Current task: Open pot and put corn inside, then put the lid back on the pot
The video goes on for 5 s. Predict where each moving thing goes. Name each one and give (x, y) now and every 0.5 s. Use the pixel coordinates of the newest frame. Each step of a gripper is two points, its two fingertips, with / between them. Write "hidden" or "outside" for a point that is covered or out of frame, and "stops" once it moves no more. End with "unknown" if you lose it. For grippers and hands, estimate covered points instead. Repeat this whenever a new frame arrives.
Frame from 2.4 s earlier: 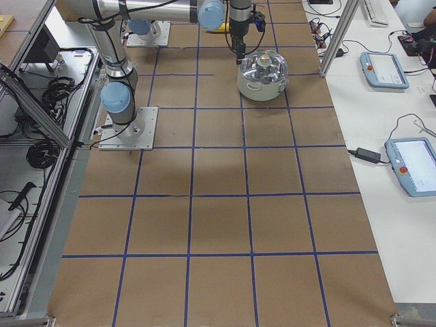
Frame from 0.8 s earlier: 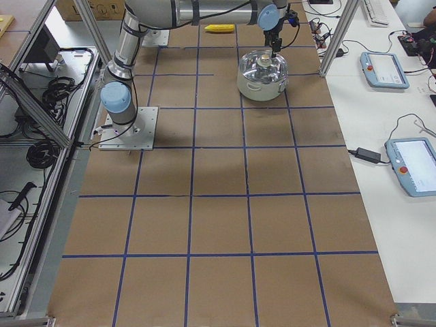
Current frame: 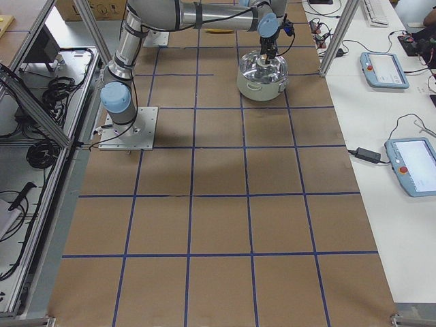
glass pot lid: (263, 66) (263, 66) (252, 63) (240, 59) (236, 60) (236, 63) (237, 63) (237, 64) (239, 66) (242, 69) (243, 73)
robot's left gripper: outside outside outside outside outside outside/(229, 2) (226, 14)/(226, 22) (224, 21)/(224, 29) (223, 26)/(223, 30) (226, 22)/(226, 24) (235, 22)/(235, 24)
robot's right gripper: (262, 54)/(267, 63) (263, 56)/(266, 62) (261, 49)/(264, 55) (243, 46)/(246, 53) (234, 49)/(236, 56) (235, 51)/(238, 58) (236, 51)/(239, 58) (236, 51)/(239, 58) (238, 54)/(241, 61) (241, 57)/(243, 65) (242, 61)/(244, 68)

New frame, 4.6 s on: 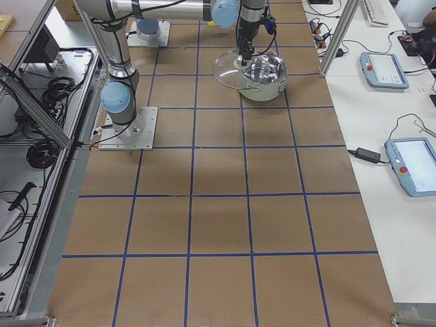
glass pot lid: (242, 69) (243, 73) (244, 80) (244, 87) (244, 90) (243, 93) (244, 86) (249, 73) (255, 61) (257, 62) (259, 63)
yellow corn cob: (222, 22) hidden hidden hidden (262, 61) (263, 71) stops
robot's left gripper: (227, 22)/(227, 24) (236, 22)/(236, 25) (250, 29)/(250, 31) (265, 43)/(266, 45) (269, 56)/(270, 59) (264, 59)/(266, 66) (266, 48)/(268, 57) (264, 16)/(264, 25) outside/(247, 1) outside outside
robot's right gripper: (241, 58)/(244, 65) (242, 62)/(245, 69) (244, 70)/(246, 77) (245, 75)/(247, 83) (245, 79)/(246, 87) (244, 82)/(246, 90) (244, 78)/(246, 86) (248, 61)/(250, 68) (254, 49)/(258, 55) (256, 51)/(260, 57) (257, 53)/(262, 58)

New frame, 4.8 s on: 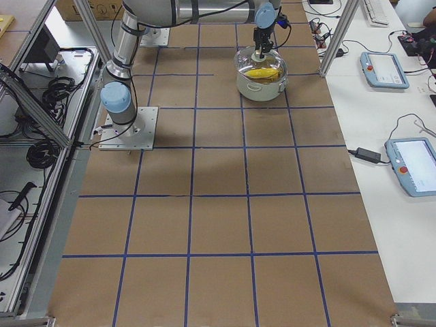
robot's right gripper: (257, 52)/(261, 58) (259, 54)/(264, 59) (261, 56)/(266, 61) (262, 56)/(267, 62) (262, 56)/(267, 62) (262, 56)/(267, 61) (262, 56)/(267, 62) (262, 56)/(267, 62) (262, 54)/(269, 62) (262, 49)/(271, 59) (248, 42)/(256, 54)

